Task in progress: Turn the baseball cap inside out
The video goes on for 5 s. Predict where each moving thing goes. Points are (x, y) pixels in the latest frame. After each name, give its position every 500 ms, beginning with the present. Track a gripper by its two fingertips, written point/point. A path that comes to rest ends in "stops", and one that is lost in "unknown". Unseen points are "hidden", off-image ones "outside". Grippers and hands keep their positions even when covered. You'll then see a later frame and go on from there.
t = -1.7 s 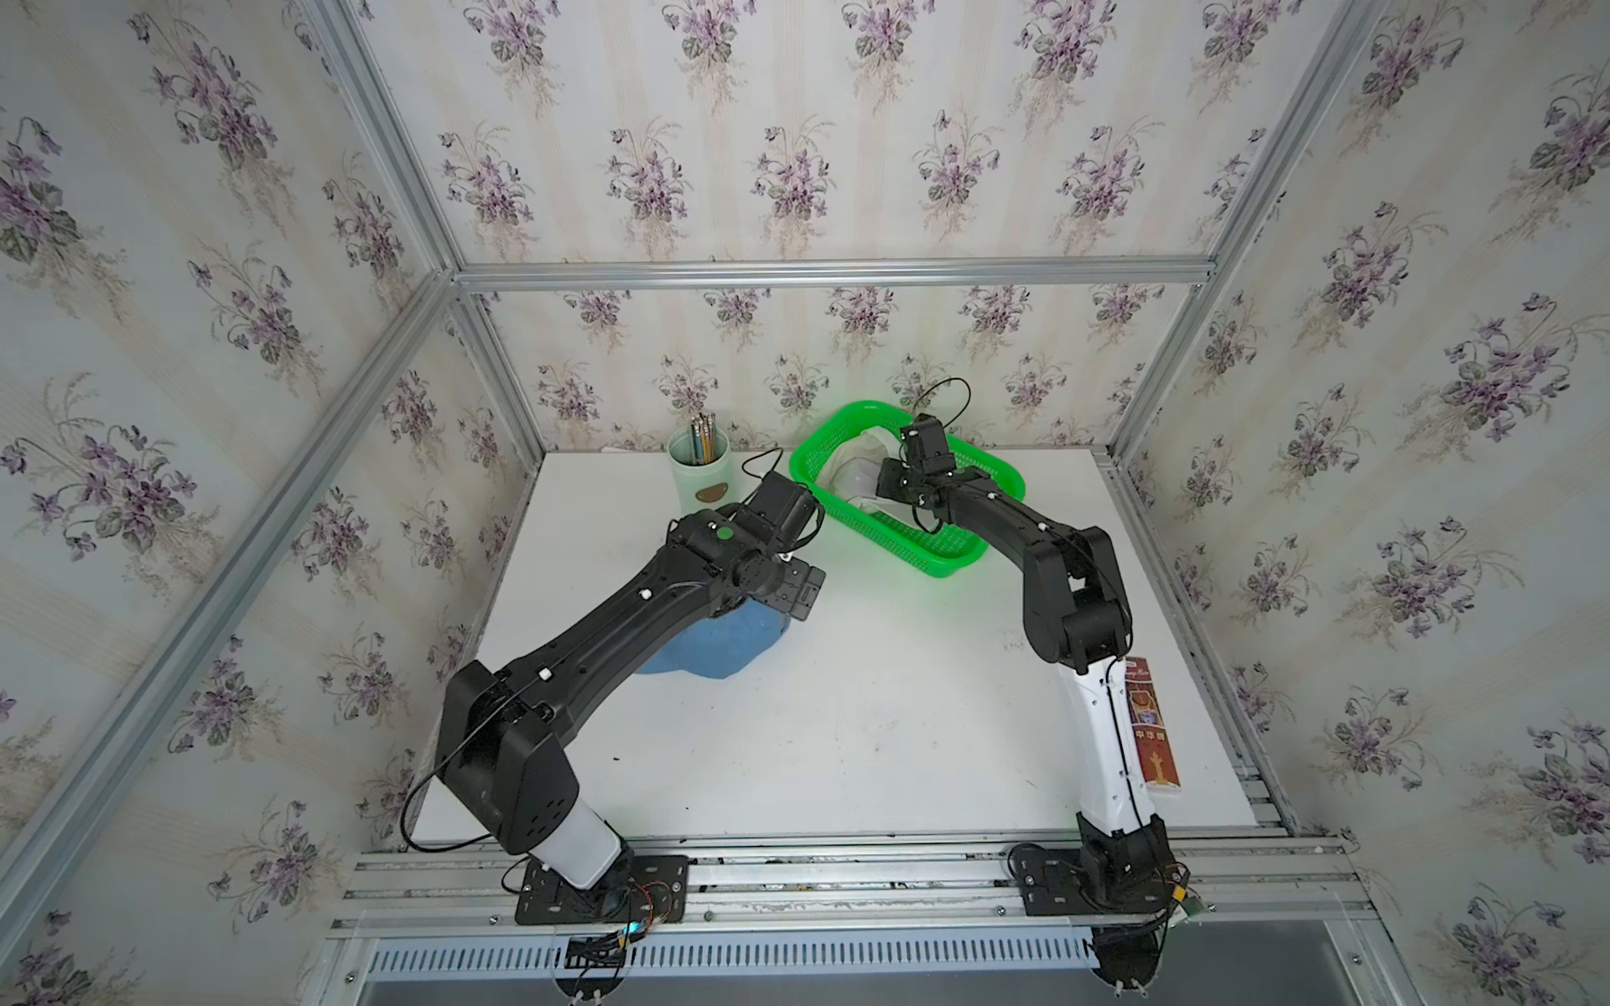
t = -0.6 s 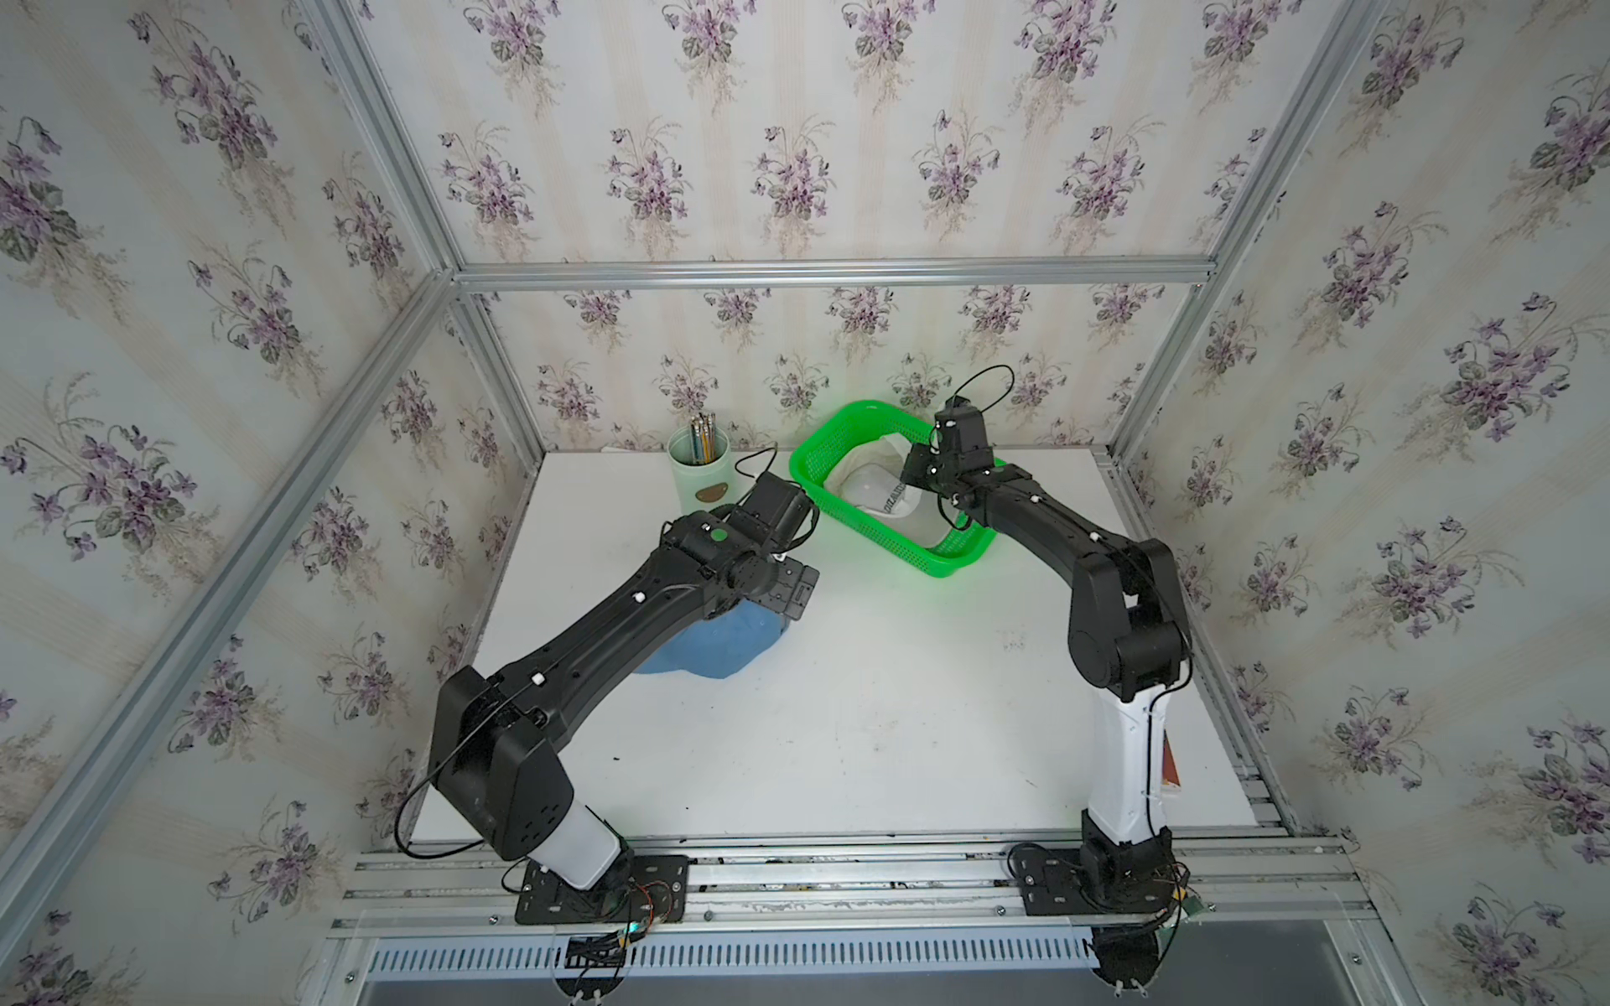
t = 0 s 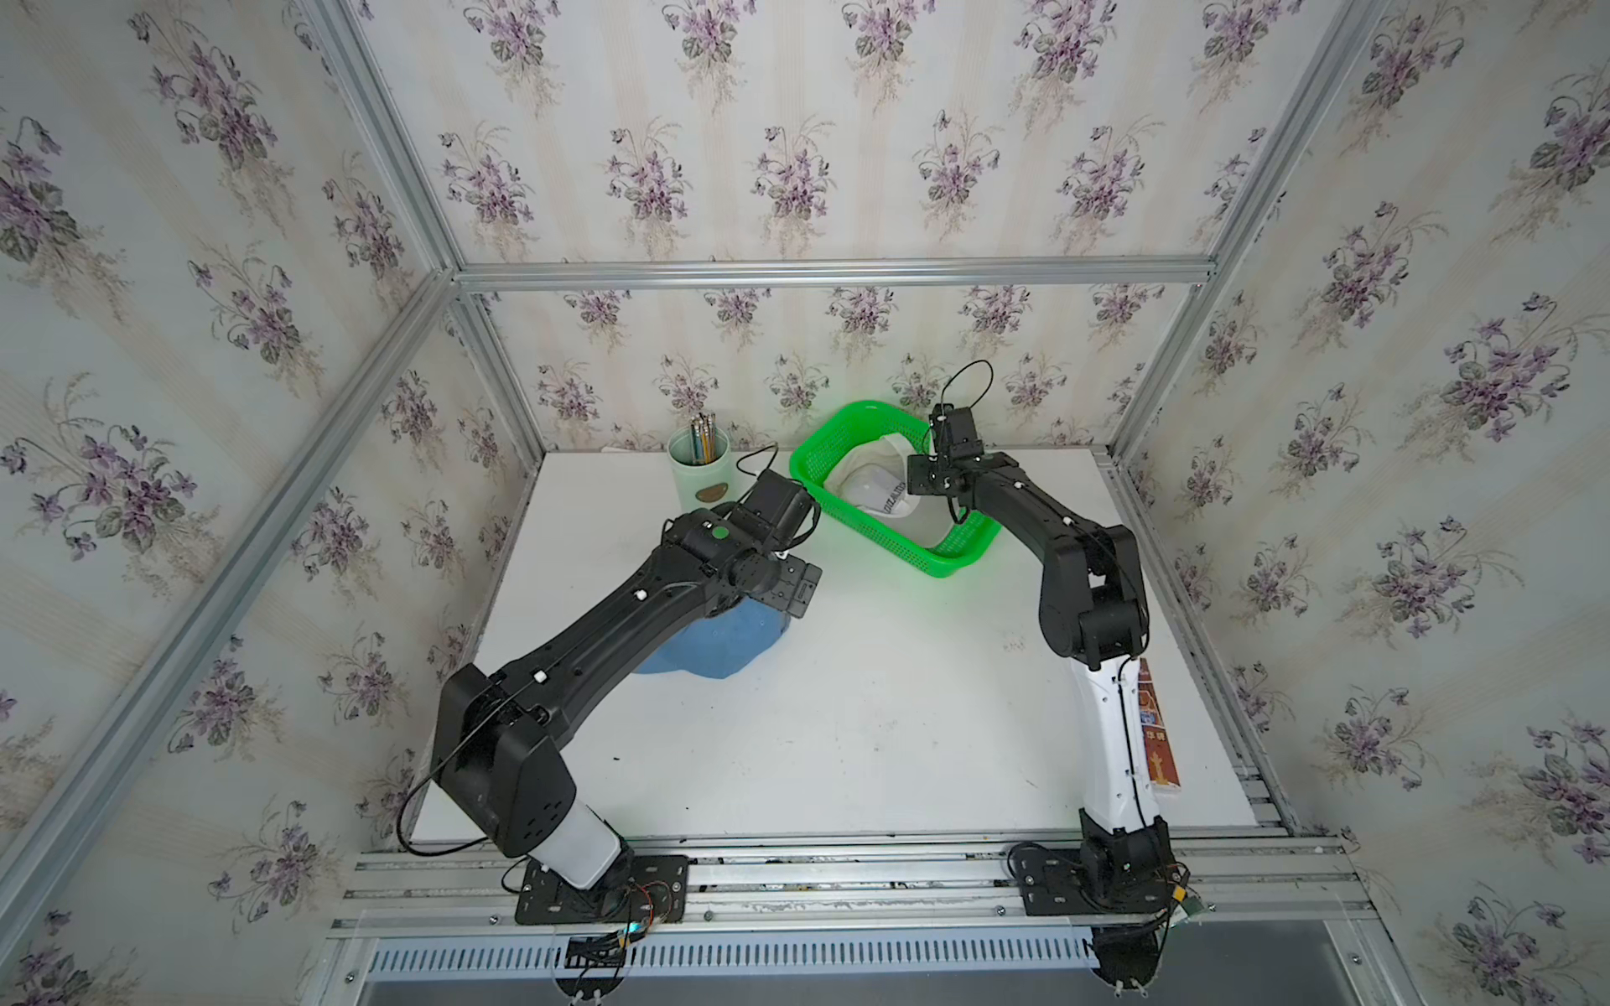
cream baseball cap: (888, 485) (888, 485) (882, 484) (881, 479) (901, 458) (906, 457) (886, 484) (861, 493) (829, 489) (797, 485) (797, 503)
robot's left gripper: (740, 563)/(801, 589) (742, 562)/(802, 588) (741, 562)/(802, 588) (743, 560)/(803, 586) (751, 546)/(811, 573) (815, 516)/(867, 564) (863, 502)/(903, 551) (877, 509)/(892, 528) (844, 503)/(846, 505) (774, 486)/(777, 487) (765, 501)/(768, 502)
robot's right gripper: (915, 473)/(949, 473) (926, 490)/(963, 492) (934, 499)/(954, 503) (942, 491)/(944, 492) (952, 454)/(954, 455) (970, 443)/(971, 444) (956, 484)/(957, 485) (948, 498)/(949, 499) (938, 475)/(947, 482) (979, 518)/(1002, 533) (973, 538)/(996, 556)

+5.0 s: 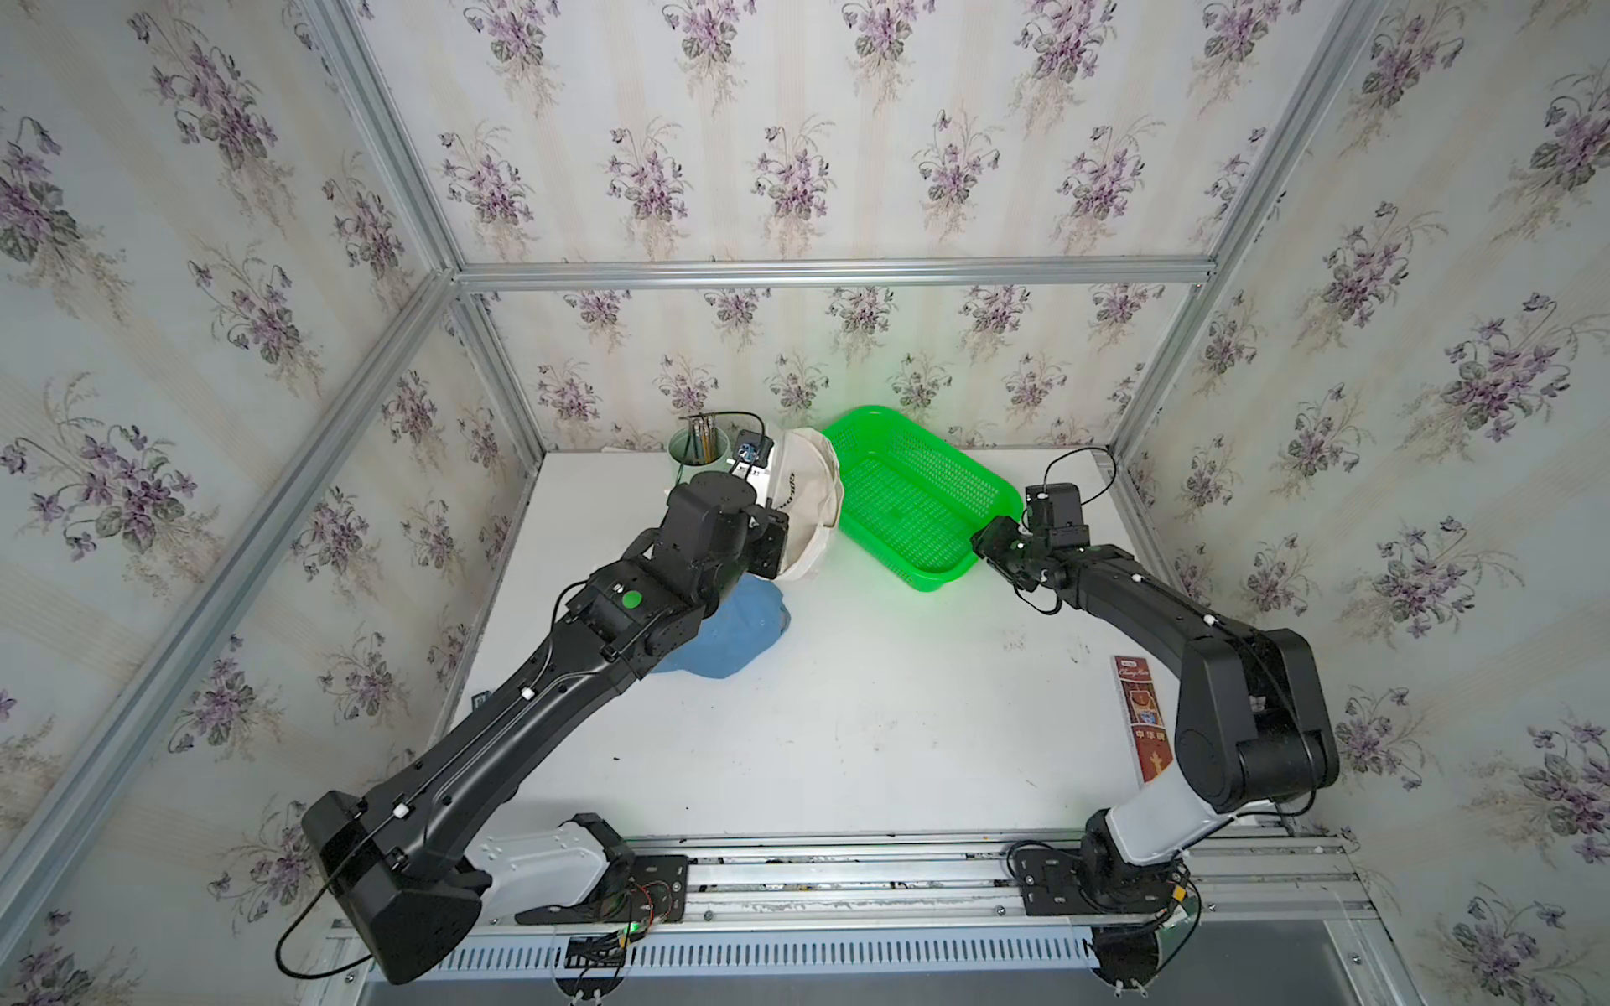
cream baseball cap: (797, 503) (801, 510) (804, 518) (805, 531) (782, 531) (797, 526) (799, 526) (795, 511) (805, 523) (806, 519) (822, 533)
robot's left gripper: (765, 501)/(768, 502) (756, 505)/(760, 507) (758, 512)/(761, 513) (770, 522)/(773, 523) (767, 521)/(770, 521) (791, 514)/(794, 515) (792, 512)/(795, 513) (787, 519)/(790, 520) (745, 517)/(748, 517) (753, 514)/(756, 514) (793, 545)/(796, 546)
robot's right gripper: (973, 538)/(996, 556) (975, 518)/(982, 524) (1007, 504)/(1017, 511) (1015, 498)/(1039, 511) (920, 542)/(945, 553) (841, 547)/(865, 565) (812, 539)/(836, 556) (802, 553)/(821, 567) (843, 558)/(844, 559) (866, 533)/(872, 536) (849, 542)/(875, 546)

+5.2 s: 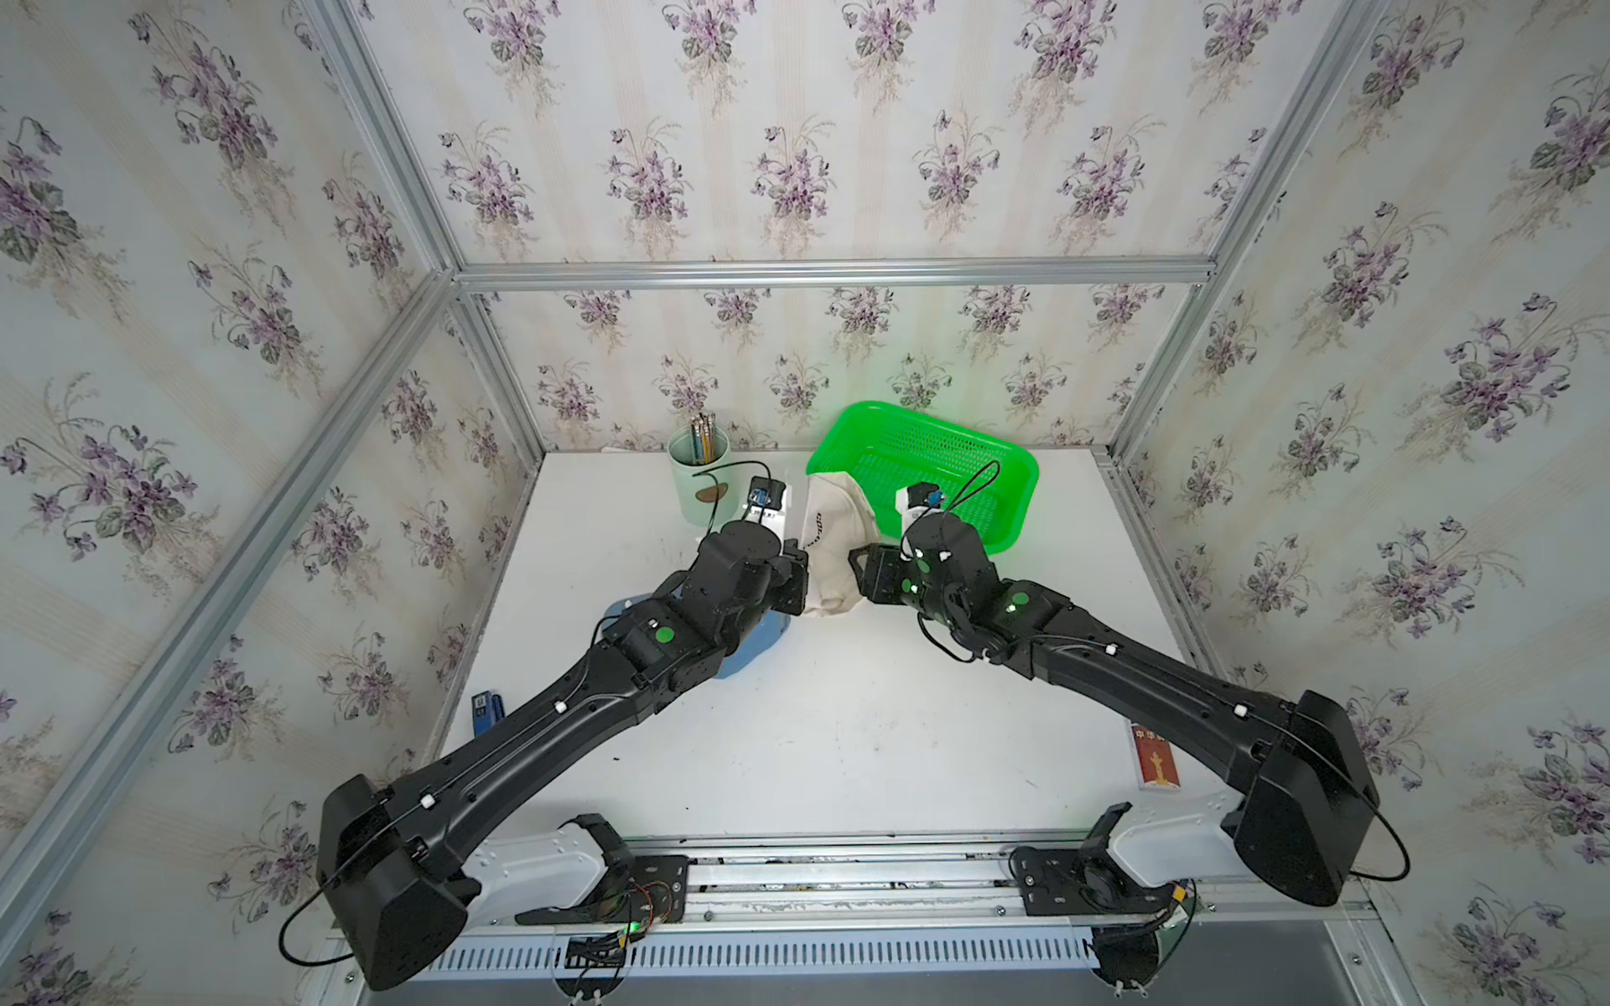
robot's right gripper: (853, 554)/(882, 557) (863, 555)/(897, 557) (839, 552)/(870, 551) (831, 567)/(859, 566) (857, 596)/(888, 598) (852, 581)/(877, 585) (852, 574)/(867, 579) (848, 560)/(855, 563) (858, 554)/(861, 556) (865, 547)/(867, 548) (897, 559)/(899, 559)

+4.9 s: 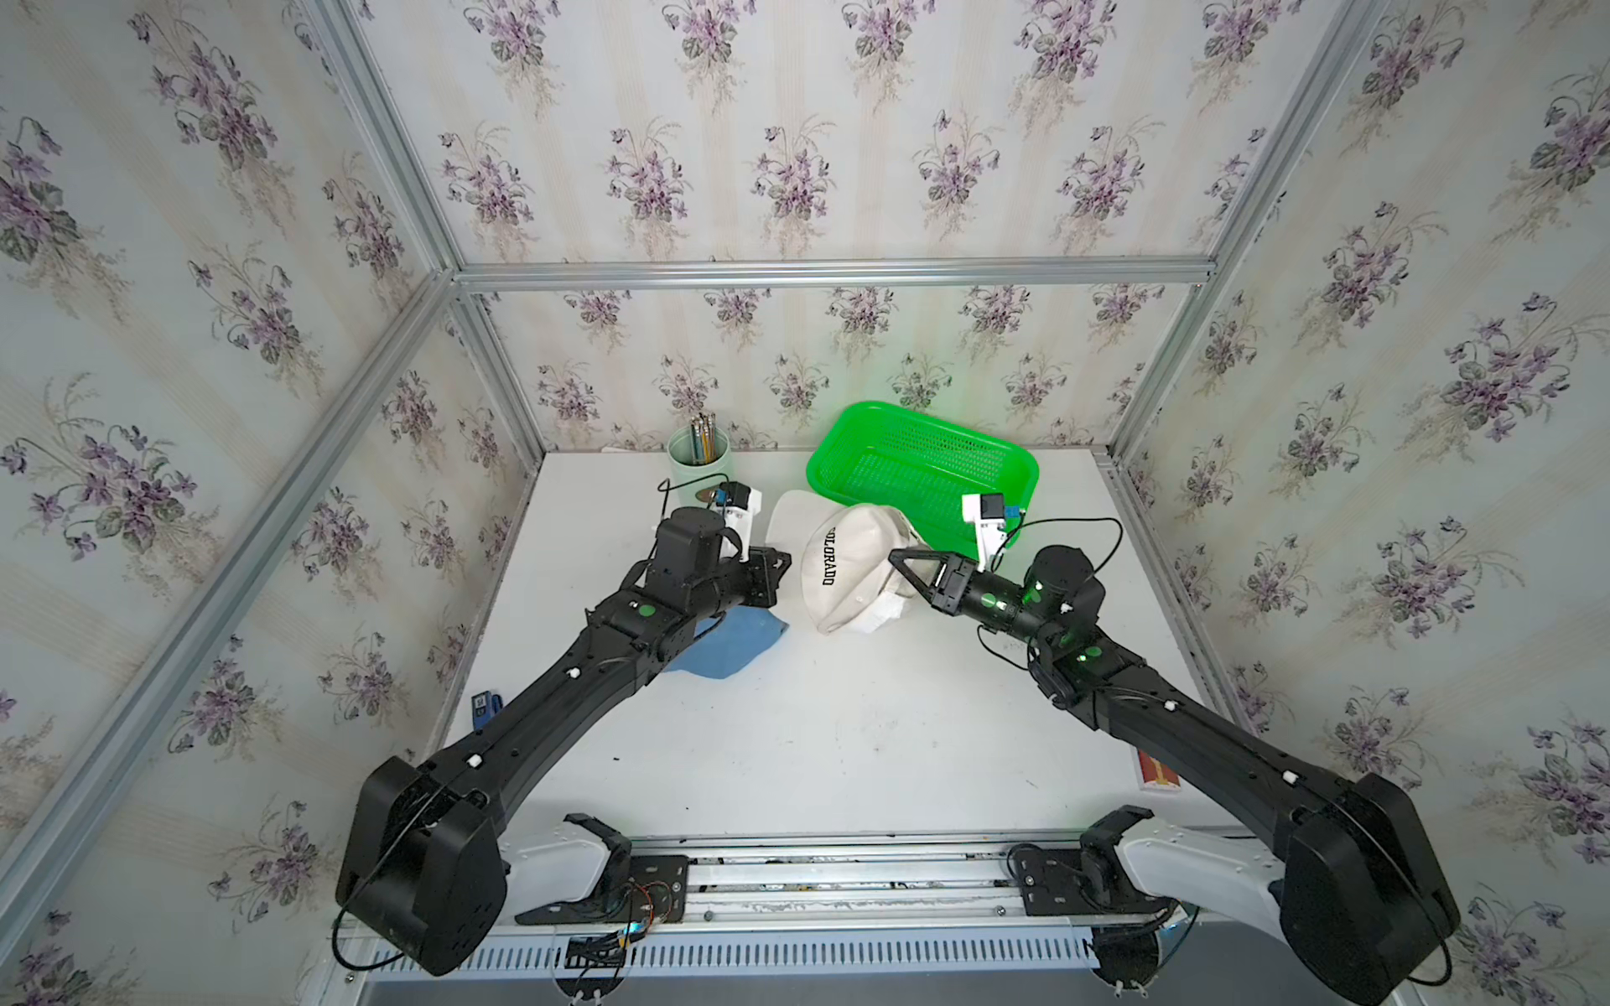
cream baseball cap: (843, 561) (829, 560) (804, 552) (797, 536) (800, 526) (805, 523) (802, 523) (802, 523) (782, 525) (777, 546) (784, 559)
robot's left gripper: (784, 559)/(787, 560) (767, 557)/(769, 557) (754, 549)/(757, 549) (746, 531)/(749, 530) (749, 523)/(751, 523) (748, 521)/(750, 521) (738, 531)/(739, 529) (743, 532)/(744, 530) (719, 515)/(720, 513) (727, 534)/(729, 532) (740, 549)/(742, 546)
robot's right gripper: (890, 555)/(893, 555) (909, 574)/(911, 575) (907, 558)/(918, 562) (881, 594)/(897, 600) (846, 574)/(863, 584) (854, 565)/(855, 565) (889, 545)/(889, 546) (904, 539)/(903, 539) (885, 527)/(898, 524) (785, 605)/(816, 578) (765, 597)/(798, 568)

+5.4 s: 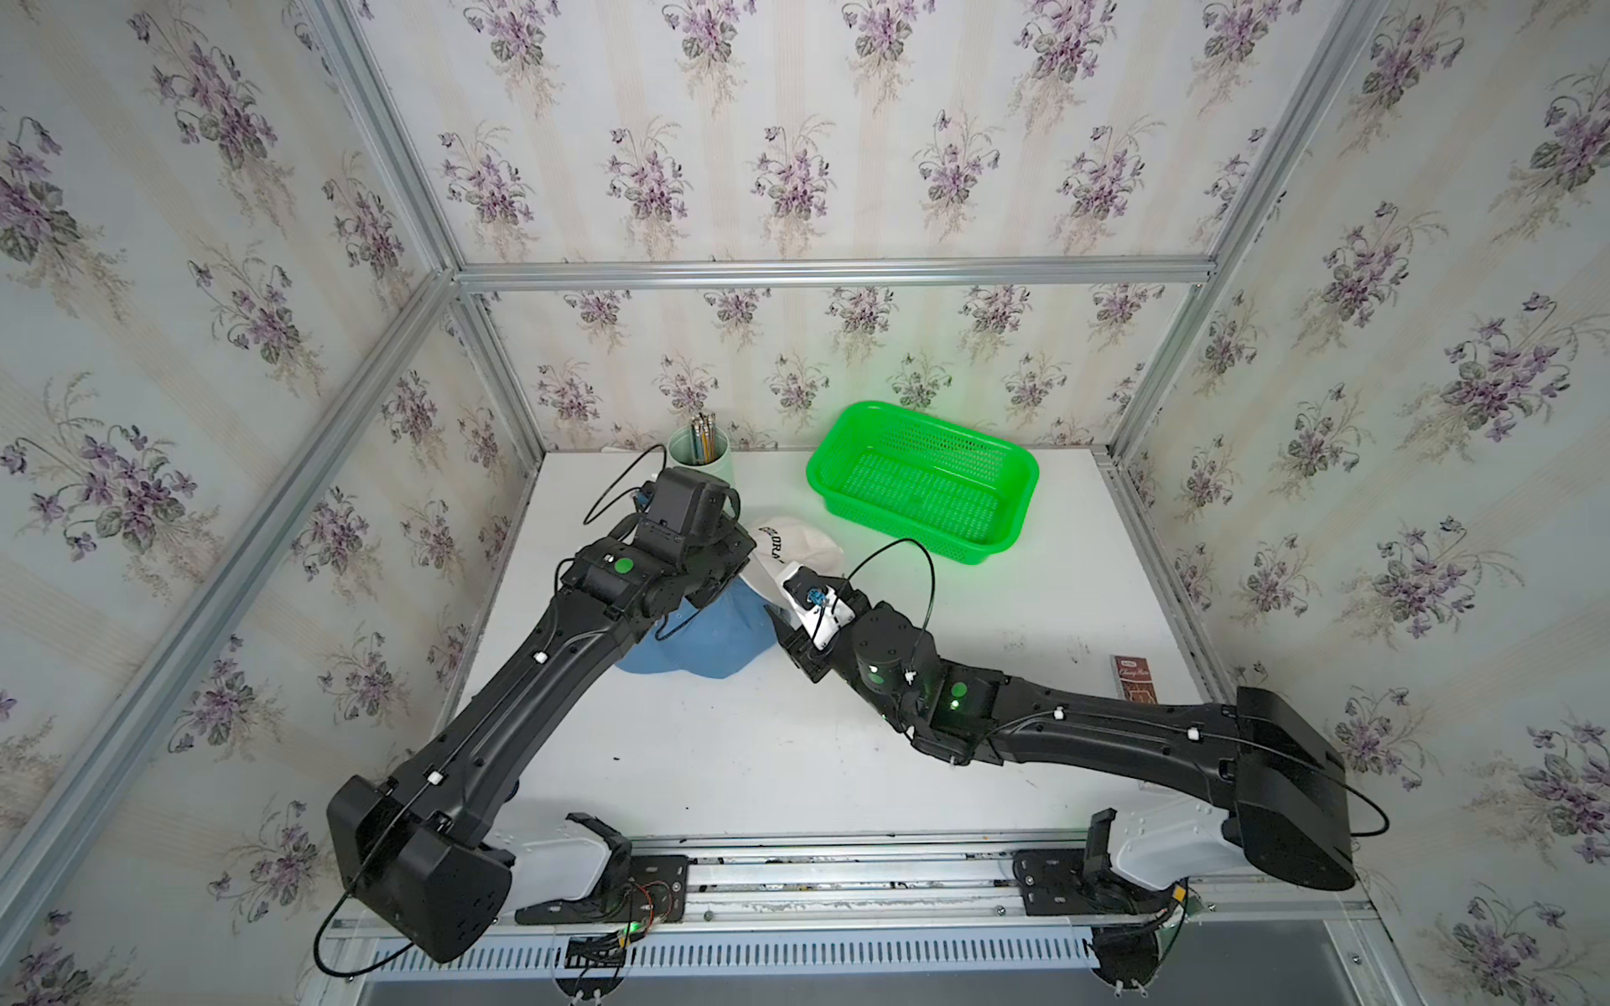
cream baseball cap: (782, 563) (777, 558) (786, 554) (827, 525) (846, 508) (844, 500) (843, 495) (852, 499) (861, 494) (877, 490) (896, 485)
robot's left gripper: (739, 549)/(741, 547) (752, 546)/(754, 543) (749, 535)/(765, 516) (759, 509)/(794, 500) (849, 582)/(875, 606) (844, 569)/(858, 578) (851, 584)/(853, 585) (853, 575)/(854, 576) (814, 542)/(855, 564) (702, 549)/(761, 567) (773, 534)/(800, 572)
robot's right gripper: (768, 606)/(802, 575) (763, 578)/(788, 558) (775, 549)/(778, 546) (859, 520)/(863, 519) (892, 484)/(894, 484) (892, 486)/(894, 486) (891, 480)/(892, 481) (897, 501)/(898, 502) (912, 480)/(913, 481) (933, 466)/(932, 467) (959, 466)/(958, 468)

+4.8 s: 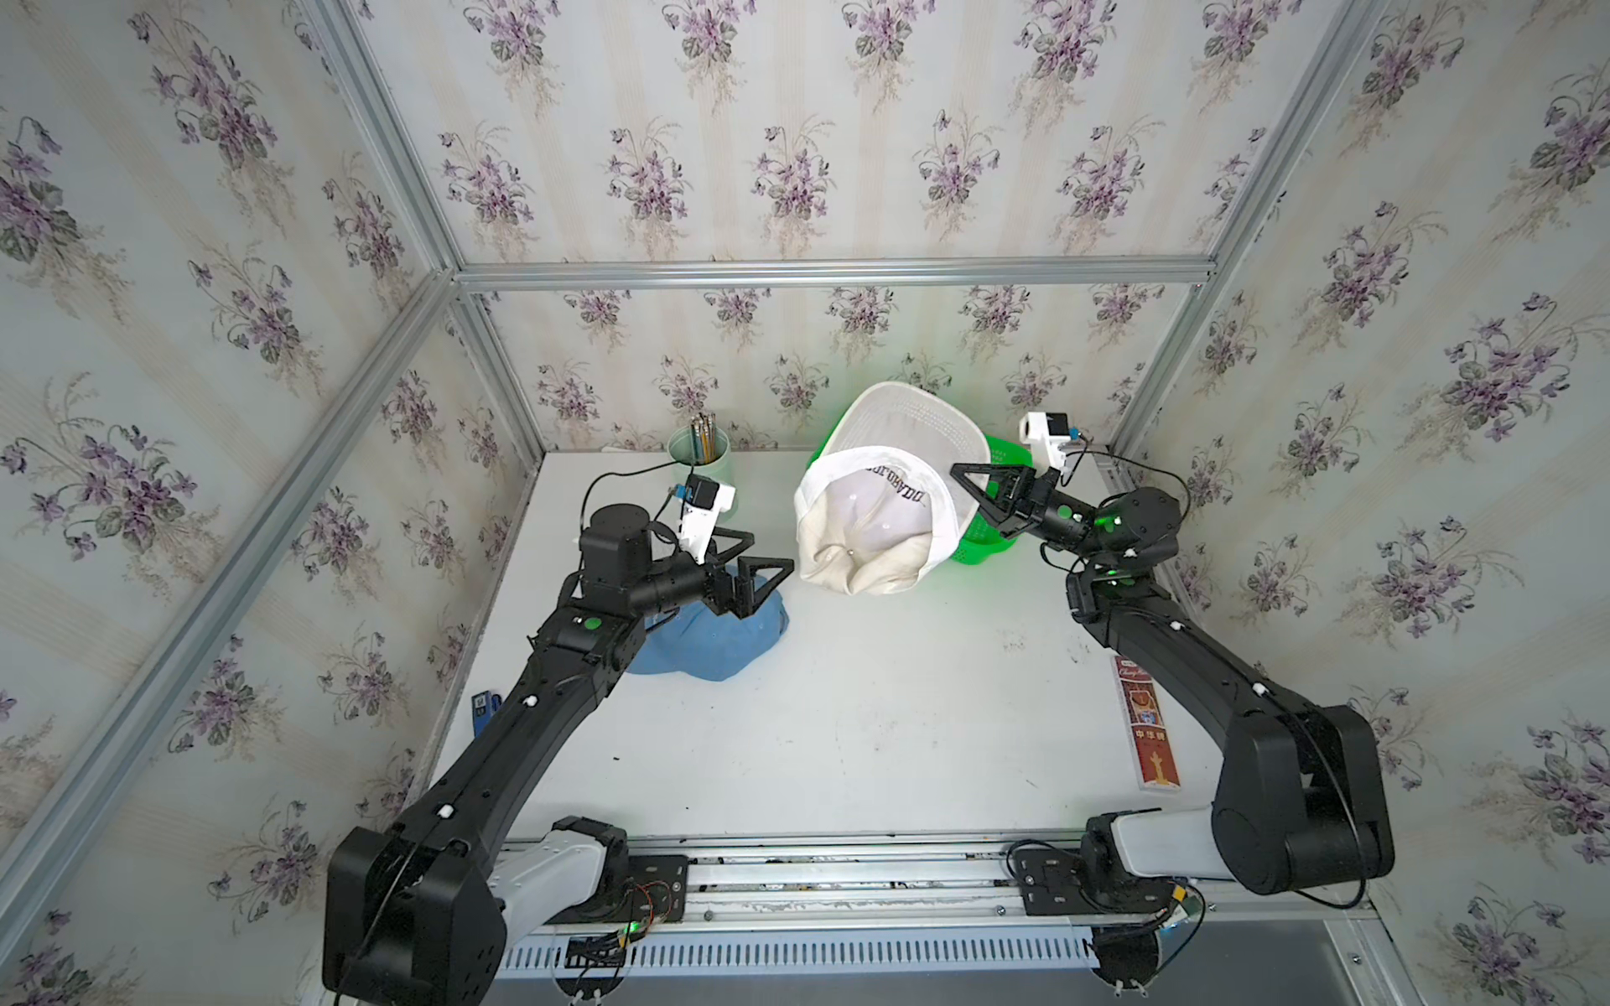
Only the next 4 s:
cream baseball cap: (888, 490) (911, 478) (918, 484) (920, 492) (916, 489) (919, 493) (922, 490) (919, 482) (896, 501)
robot's left gripper: (754, 538)/(791, 565) (792, 535)/(808, 584) (825, 530)/(833, 598) (839, 530)/(841, 597) (838, 568)/(837, 609) (847, 575)/(845, 594) (855, 575)/(855, 578) (830, 524)/(831, 525) (806, 567)/(809, 566)
robot's right gripper: (951, 470)/(950, 472) (982, 457)/(979, 458) (994, 459)/(991, 460) (993, 467)/(991, 468) (987, 456)/(984, 457) (987, 459)/(985, 460) (986, 460)/(984, 461) (992, 450)/(991, 451) (957, 487)/(959, 489)

